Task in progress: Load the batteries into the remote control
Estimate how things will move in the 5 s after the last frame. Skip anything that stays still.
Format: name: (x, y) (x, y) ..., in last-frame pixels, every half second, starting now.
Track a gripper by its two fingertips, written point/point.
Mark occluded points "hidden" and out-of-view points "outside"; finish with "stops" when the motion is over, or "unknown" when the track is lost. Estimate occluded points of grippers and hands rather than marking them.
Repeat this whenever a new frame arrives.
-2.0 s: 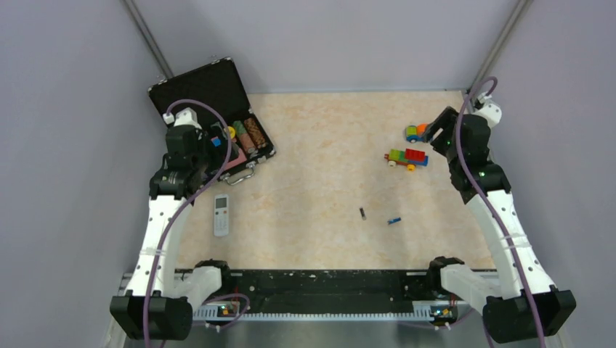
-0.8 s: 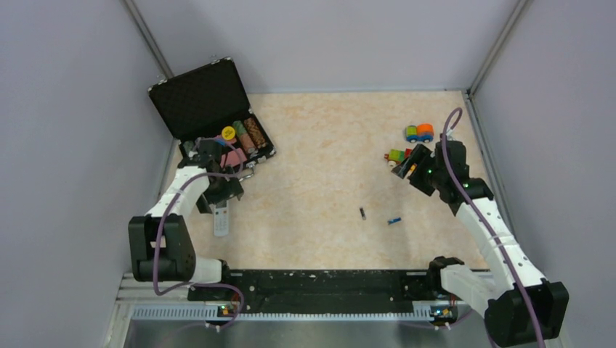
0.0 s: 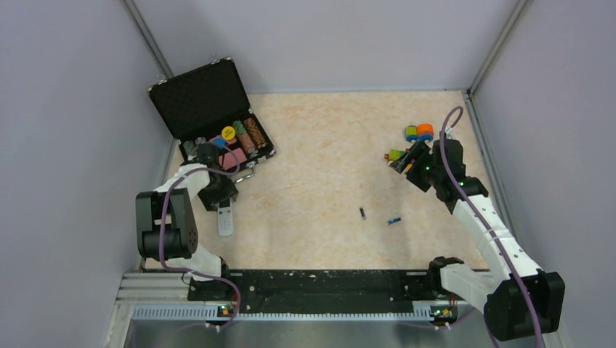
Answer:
white remote control: (224, 215) (242, 216) (251, 217) (257, 216) (267, 203) (289, 166) (308, 135) (308, 137) (305, 146) (303, 154) (298, 154)
robot's left gripper: (217, 210)/(233, 201) (234, 209)/(246, 203) (240, 213)/(264, 204) (249, 212)/(261, 208) (263, 187)/(275, 183) (301, 130)/(308, 130) (312, 121)/(314, 121) (312, 122)/(315, 122) (297, 129)/(309, 128) (294, 139)/(305, 137) (298, 148)/(300, 147)
robot's right gripper: (391, 165)/(406, 176) (391, 165)/(405, 176) (393, 172)/(407, 181) (394, 178)/(406, 186) (367, 175)/(380, 181) (312, 150)/(323, 147) (300, 146)/(305, 142) (298, 148)/(300, 146) (296, 158)/(304, 155) (295, 167)/(304, 161) (294, 172)/(304, 165)

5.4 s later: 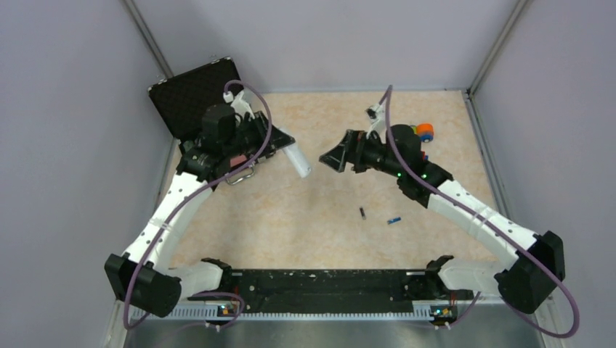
white remote control: (294, 153) (301, 139) (302, 137) (299, 147) (296, 147) (292, 145) (290, 151) stops
white battery cover: (301, 165) (312, 149) (314, 148) (314, 155) (310, 155) (305, 155) (302, 160) stops
robot's left gripper: (290, 142)/(294, 140) (293, 127)/(295, 124) (294, 126)/(295, 123) (293, 139)/(300, 132) (295, 143)/(297, 139) (289, 143)/(292, 141) (286, 149)/(290, 147) stops
robot's right gripper: (319, 159)/(338, 157) (314, 147)/(320, 160) (309, 140)/(309, 145) (306, 147)/(307, 150) (307, 149)/(308, 152) (315, 150)/(325, 158) (316, 154)/(322, 158) (308, 153)/(313, 157) stops

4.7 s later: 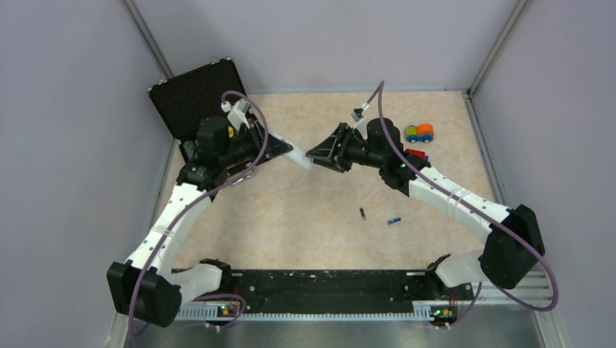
white remote control: (291, 151) (290, 150) (289, 149) (287, 149) (286, 154) (285, 172) (283, 187) (281, 193) (289, 193) stops
white battery cover: (302, 160) (301, 159) (301, 158) (299, 157) (297, 160) (296, 171) (297, 183) (301, 194) stops
robot's left gripper: (288, 148)/(291, 147) (288, 148)/(291, 146) (288, 147)/(291, 145) (285, 147)/(289, 145) (282, 151)/(286, 149) (281, 167)/(286, 164) (280, 180)/(285, 177) (275, 191)/(280, 188) (286, 185)/(290, 185) stops
robot's right gripper: (306, 154)/(313, 160) (305, 154)/(310, 160) (305, 153)/(308, 159) (304, 153)/(308, 159) (303, 154)/(307, 160) (300, 163)/(305, 170) (301, 173)/(306, 179) (306, 176)/(312, 183) (336, 180)/(346, 184) (358, 194)/(372, 194) (360, 205)/(370, 203)

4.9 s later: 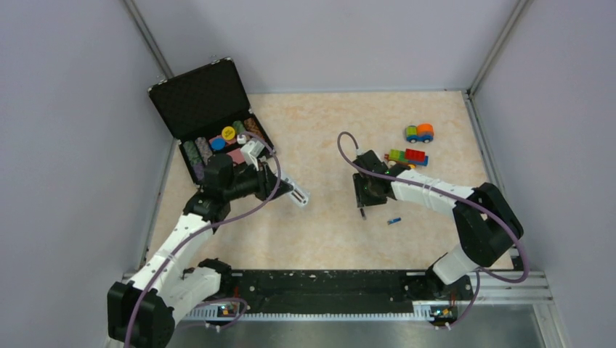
white remote control: (293, 190) (290, 185) (281, 177) (277, 174) (272, 175) (271, 175) (277, 184) (271, 182) (266, 178) (254, 176) (249, 174)
robot's left gripper: (288, 184)/(292, 186) (282, 177)/(287, 178) (277, 174)/(282, 174) (274, 171)/(279, 171) (268, 173)/(273, 172) (267, 172)/(272, 172) (273, 180)/(277, 180) (267, 179)/(272, 178) (263, 176)/(269, 176) (247, 174)/(253, 172) (244, 174)/(250, 172)
robot's right gripper: (360, 204)/(370, 203) (361, 206)/(370, 205) (361, 211)/(367, 210) (366, 215)/(366, 216) (368, 216)/(368, 217) (363, 206)/(368, 218) (355, 192)/(372, 199) (354, 212)/(365, 201) (363, 212)/(367, 205) (362, 213)/(366, 205) (366, 221)/(370, 212)

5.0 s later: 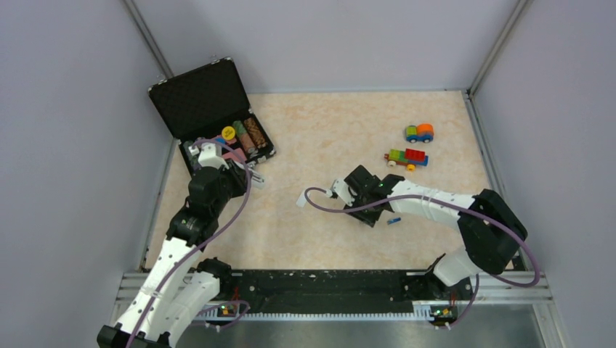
white remote control: (248, 174) (249, 174) (249, 174) (250, 174) (260, 179) (281, 185) (291, 189) (293, 193) stops
black battery: hidden hidden hidden hidden hidden (312, 179) (305, 183) (299, 190) (299, 193) stops
robot's left gripper: (244, 174)/(250, 172) (244, 174)/(250, 172) (244, 174)/(250, 172) (246, 174)/(251, 172) (252, 176)/(258, 175) (280, 185)/(284, 184) (287, 182)/(290, 181) (289, 188)/(292, 185) stops
robot's right gripper: (366, 221)/(370, 213) (364, 222)/(368, 213) (363, 219)/(364, 216) (363, 219)/(365, 214) (360, 211)/(360, 211) (326, 174)/(327, 173) (301, 188)/(301, 187) (298, 187)/(298, 187) (297, 189)/(297, 189) (297, 192)/(298, 191) (299, 194)/(299, 194)

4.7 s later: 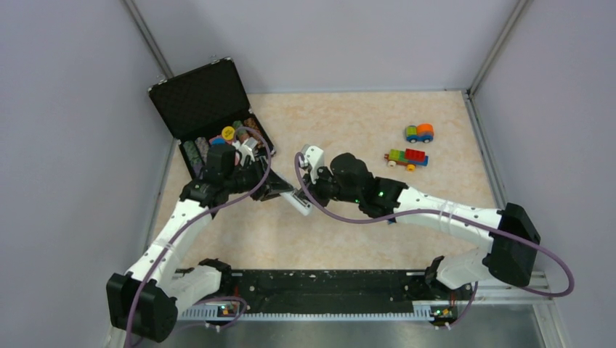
white remote control: (293, 196) (292, 196) (292, 196) (292, 196) (293, 196) (294, 195) (296, 186) (297, 181) stops
black battery: (298, 196) (298, 197) (298, 197) (299, 197) (300, 197) (302, 196) (304, 187) (306, 182) stops
robot's left gripper: (289, 191)/(292, 188) (289, 190)/(293, 187) (289, 191)/(292, 188) (289, 191)/(293, 188) (290, 192)/(293, 188) (290, 190)/(294, 187) (291, 179)/(294, 176) stops
robot's right gripper: (298, 193)/(298, 193) (299, 194)/(299, 194) (300, 195)/(301, 194) (300, 197)/(301, 194) (301, 200)/(305, 193) (300, 203)/(320, 183) (311, 176)/(329, 190) (298, 170)/(311, 190) (298, 170)/(308, 187) (297, 173)/(306, 188) (298, 176)/(305, 188)

